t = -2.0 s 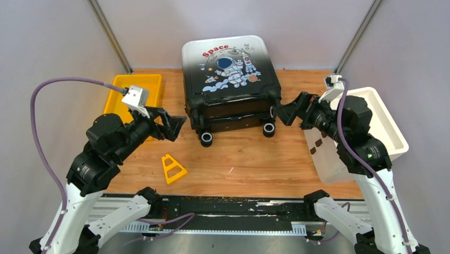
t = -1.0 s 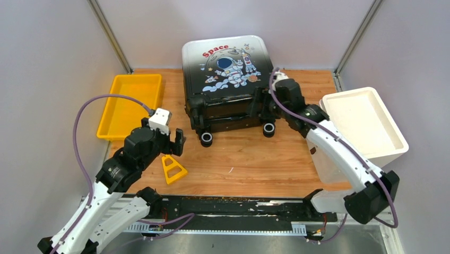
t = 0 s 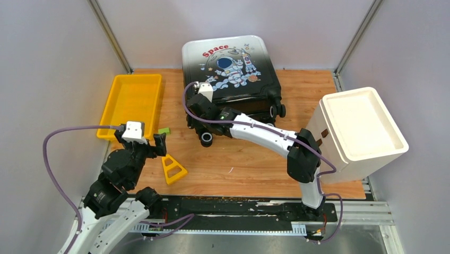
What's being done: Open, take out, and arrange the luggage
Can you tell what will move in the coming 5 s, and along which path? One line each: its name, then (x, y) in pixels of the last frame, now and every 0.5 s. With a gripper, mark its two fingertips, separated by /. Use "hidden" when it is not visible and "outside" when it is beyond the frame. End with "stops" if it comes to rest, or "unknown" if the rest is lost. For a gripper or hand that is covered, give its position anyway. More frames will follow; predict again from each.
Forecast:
black and white space-print suitcase: (231, 86) (238, 86) (241, 87) (244, 87) stops
robot's left gripper: (141, 130)/(165, 133) (168, 131)/(187, 137) (188, 125)/(199, 130) (203, 130)/(214, 136) (212, 126)/(222, 136) (210, 120)/(220, 130) (215, 121)/(222, 129) (214, 124)/(221, 131) (215, 122)/(222, 129) (218, 124)/(222, 128) (219, 124)/(219, 124)
robot's right gripper: (190, 118)/(200, 117) (209, 124)/(219, 121) (232, 130)/(241, 126) stops

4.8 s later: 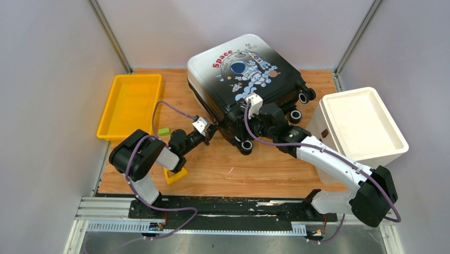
robot's left gripper: (219, 124)/(220, 125) (219, 124)/(219, 124) (218, 130)/(218, 130) (224, 138)/(224, 138) (227, 139)/(230, 143) (218, 144)/(227, 155) (189, 137)/(205, 144) (174, 132)/(194, 137) (173, 140)/(192, 147) (167, 139)/(187, 146) (166, 139)/(186, 146)
robot's right gripper: (233, 133)/(241, 128) (232, 133)/(241, 128) (227, 133)/(235, 130) (219, 133)/(227, 131) (209, 131)/(217, 131) (216, 132)/(229, 129) (231, 150)/(241, 142) (223, 144)/(231, 136) (219, 141)/(227, 134) (216, 141)/(223, 136) (219, 136)/(222, 135)

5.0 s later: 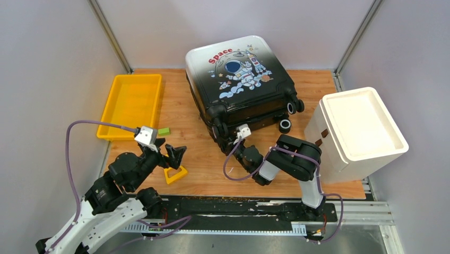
robot's left gripper: (166, 139)/(186, 146) (168, 139)/(187, 146) (194, 131)/(212, 135) (207, 122)/(228, 125) (210, 122)/(226, 123) (204, 119)/(204, 119) (196, 122)/(216, 126) (202, 122)/(218, 124) (202, 121)/(216, 122) (190, 119)/(202, 119) (184, 118)/(195, 118)
robot's right gripper: (220, 136)/(221, 135) (228, 137)/(229, 137) (231, 138)/(232, 137) (230, 138)/(232, 138) (231, 138)/(232, 137) (237, 136)/(238, 135) (238, 136)/(239, 135) (237, 136)/(239, 135) (243, 135)/(245, 135) (254, 137)/(256, 136) (255, 140)/(256, 140)

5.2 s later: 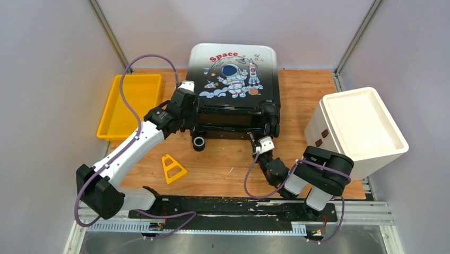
black and white space-print suitcase: (233, 92) (229, 92) (225, 93) (222, 93) stops
robot's left gripper: (181, 117)/(192, 117) (171, 114)/(183, 115) (169, 113)/(181, 114) (159, 108)/(171, 109) (161, 101)/(179, 103) (210, 116)/(228, 125) (236, 130)/(253, 142) (244, 133)/(248, 135) (239, 133)/(248, 138) (239, 134)/(248, 139) (237, 136)/(246, 142)
robot's right gripper: (253, 141)/(254, 141) (244, 144)/(246, 144) (247, 147)/(248, 146) (253, 148)/(254, 148) (252, 149)/(253, 148) (251, 149)/(252, 148) (251, 149)/(252, 149) (252, 148)/(253, 147) (256, 143)/(257, 142) (265, 136)/(266, 135) (271, 122)/(273, 122)

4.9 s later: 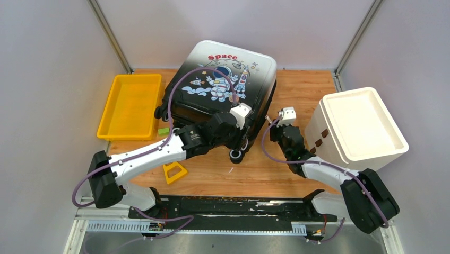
black and white space-print suitcase: (220, 95) (224, 97) (227, 97) (226, 91) stops
robot's left gripper: (237, 136)/(246, 142) (234, 141)/(242, 149) (224, 138)/(231, 146) (193, 125)/(202, 131) (185, 116)/(199, 132) (192, 120)/(202, 135) (196, 125)/(201, 134) (195, 124)/(199, 134) (182, 119)/(195, 133) (166, 113)/(187, 113) (170, 104)/(191, 103)
robot's right gripper: (271, 124)/(272, 123) (282, 111)/(283, 111) (288, 112)/(290, 112) (275, 117)/(277, 117) (272, 119)/(273, 119) (271, 118)/(273, 118) (279, 114)/(281, 115) (289, 109)/(291, 109) (288, 111)/(290, 111) (288, 114)/(290, 114) (285, 118)/(287, 118)

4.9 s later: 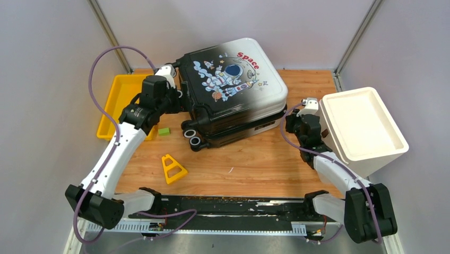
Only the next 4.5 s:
robot's left gripper: (172, 104)/(193, 102) (161, 122)/(177, 108) (178, 135)/(181, 114) (188, 135)/(188, 114) (187, 131)/(186, 119) (179, 128)/(179, 115) (167, 120)/(170, 108) (161, 110)/(165, 99) stops
robot's right gripper: (287, 117)/(288, 117) (285, 119)/(287, 119) (285, 119)/(287, 119) (285, 120)/(287, 120) (286, 121)/(286, 121) (282, 124)/(283, 124) (265, 136)/(265, 136) (266, 124)/(278, 121) (264, 124)/(274, 120) (261, 129)/(270, 126)

